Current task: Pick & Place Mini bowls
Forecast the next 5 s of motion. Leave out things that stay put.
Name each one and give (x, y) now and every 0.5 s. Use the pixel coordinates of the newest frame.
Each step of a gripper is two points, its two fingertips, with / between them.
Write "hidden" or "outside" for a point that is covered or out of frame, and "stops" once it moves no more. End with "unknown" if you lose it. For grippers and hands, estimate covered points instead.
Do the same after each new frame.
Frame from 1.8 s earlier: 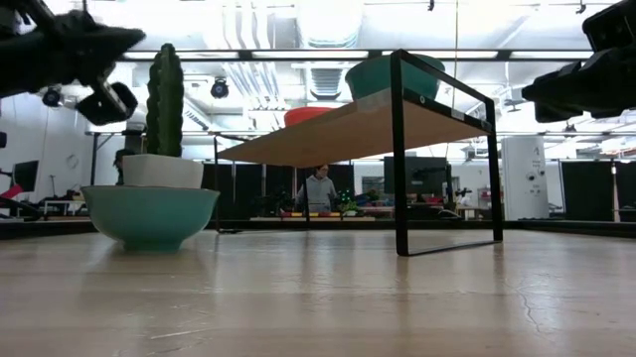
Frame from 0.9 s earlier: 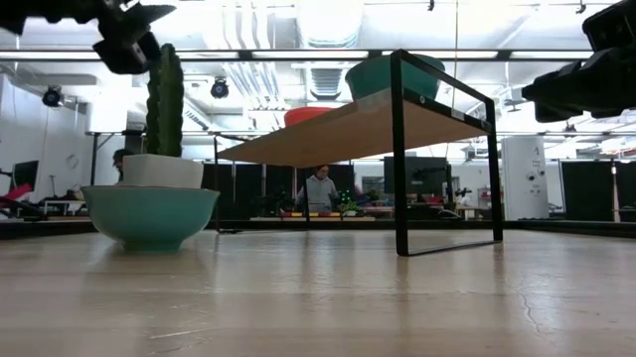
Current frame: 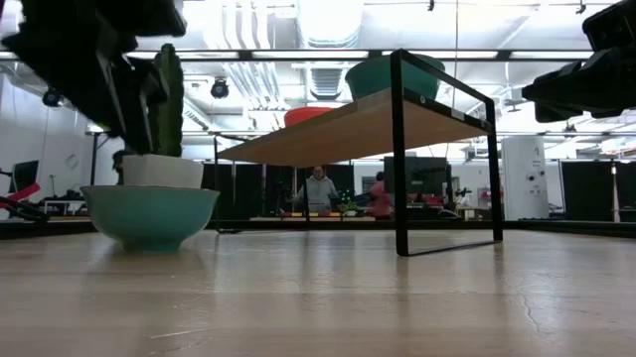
teal mini bowl: (150, 218) (151, 218) (163, 181) (196, 69) (284, 5) (364, 11) (384, 49) (388, 48) (391, 46) (385, 56) (380, 66)
teal mini bowl: (396, 84) (396, 84) (396, 84) (396, 84) (396, 84) (396, 84) (396, 84) (396, 84) (395, 85) (388, 86) (381, 88)
robot's left gripper: (145, 141)/(120, 128) (146, 205)/(122, 209) (137, 191)/(136, 191) (184, 48)/(183, 48) outside (348, 3)/(347, 3) (367, 43)/(366, 43) (368, 44)/(367, 44) (374, 39)/(373, 39) (376, 60)/(373, 61) (366, 54)/(363, 54)

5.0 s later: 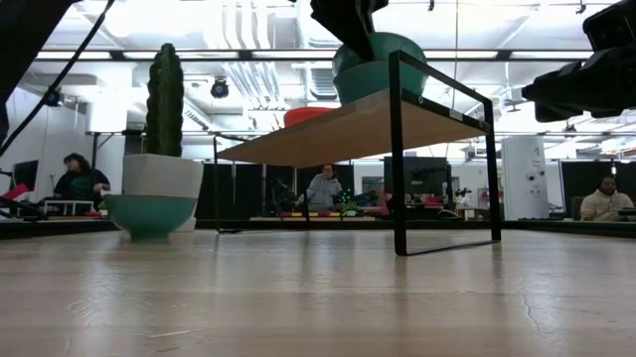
teal mini bowl: (380, 66) (377, 72) (374, 77) stops
robot's left gripper: (365, 54)/(362, 55) (361, 48)/(358, 47) (361, 55)/(354, 56) (354, 37)/(346, 37) (373, 43)/(366, 43) (376, 29)/(370, 31) (371, 46)/(365, 50) (360, 40)/(356, 47) (262, 6)/outside (192, 74)/(187, 72) (161, 161)/(153, 165)

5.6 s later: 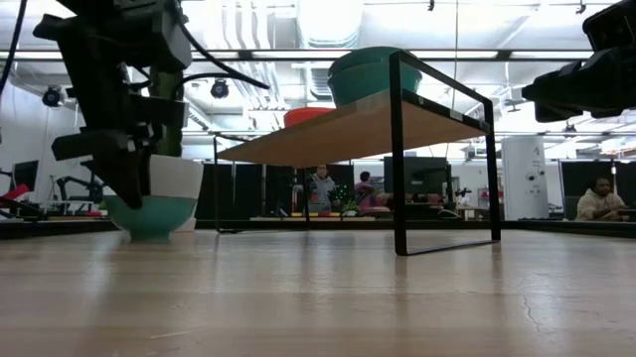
teal mini bowl: (150, 217) (150, 217) (157, 173) (191, 82) (277, 0) (332, 5) (349, 29) (365, 54) (371, 64) stops
robot's left gripper: (152, 193)/(145, 199) (149, 201)/(148, 202) (158, 161)/(158, 161) (177, 30)/(177, 30) outside outside (343, 22)/(343, 22) (345, 39)/(345, 39) (353, 43)/(352, 44) (351, 47)/(349, 47) (349, 45)/(344, 47)

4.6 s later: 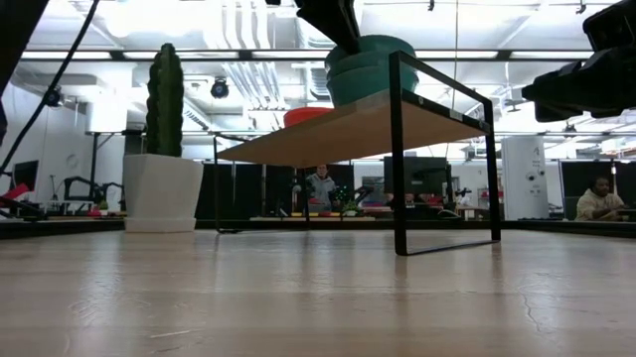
robot's left gripper: (351, 46)/(349, 47) (348, 37)/(342, 39) (360, 20)/(356, 22) (356, 40)/(353, 44) (294, 15)/(290, 11) (155, 18)/(142, 8) outside outside outside outside outside

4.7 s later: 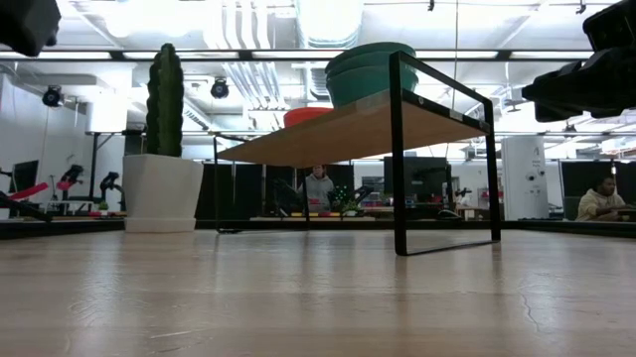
red-orange mini bowl: hidden hidden (22, 207) (130, 99) (230, 70) (294, 66) (303, 89) (309, 99) (309, 104) (310, 116) (310, 122)
robot's left gripper: outside outside outside (104, 84)/(104, 84) (243, 37)/(243, 37) (288, 52)/(288, 52) (298, 85)/(298, 85) (301, 92)/(301, 92) (302, 94)/(302, 94) (299, 95)/(295, 98) (302, 75)/(299, 78)

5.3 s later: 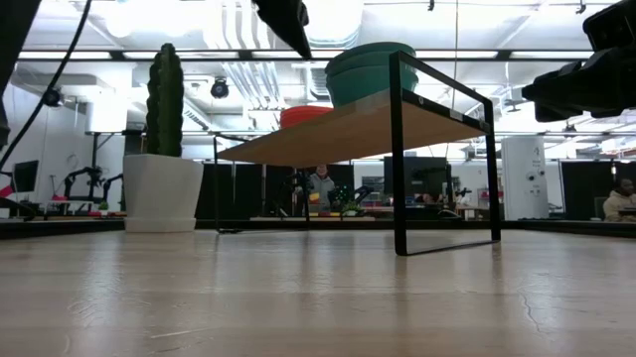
robot's left gripper: (305, 53)/(303, 52) outside outside (180, 37)/(180, 37) (154, 48)/(154, 48) (147, 68)/(147, 68) stops
robot's right gripper: (524, 94)/(524, 94) (524, 94)/(524, 94) (524, 94)/(524, 94) (524, 91)/(524, 91) (529, 59)/(529, 59) (528, 63)/(528, 63) stops

